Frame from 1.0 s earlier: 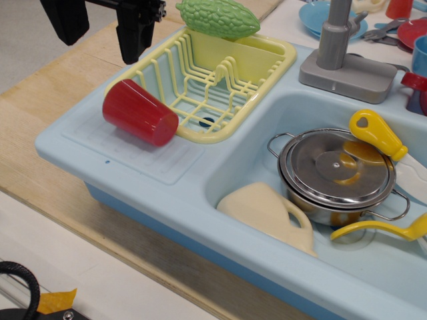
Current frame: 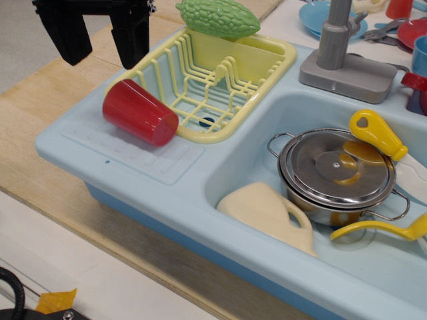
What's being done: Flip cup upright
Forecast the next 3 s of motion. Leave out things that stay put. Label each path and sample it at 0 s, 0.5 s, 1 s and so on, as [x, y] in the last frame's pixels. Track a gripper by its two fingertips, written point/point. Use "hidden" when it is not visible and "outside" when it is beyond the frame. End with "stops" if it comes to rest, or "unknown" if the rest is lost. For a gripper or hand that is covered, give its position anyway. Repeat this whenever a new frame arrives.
red plastic cup: [139, 112] [139, 112] [139, 112] [141, 112] [143, 114] [130, 103] [116, 93]
black robot gripper: [73, 65]/[128, 69] [93, 91]/[144, 88] [105, 107]/[155, 101] [119, 115]/[166, 113] [131, 116]/[171, 122] [128, 106]/[155, 113] [124, 95]/[138, 105]

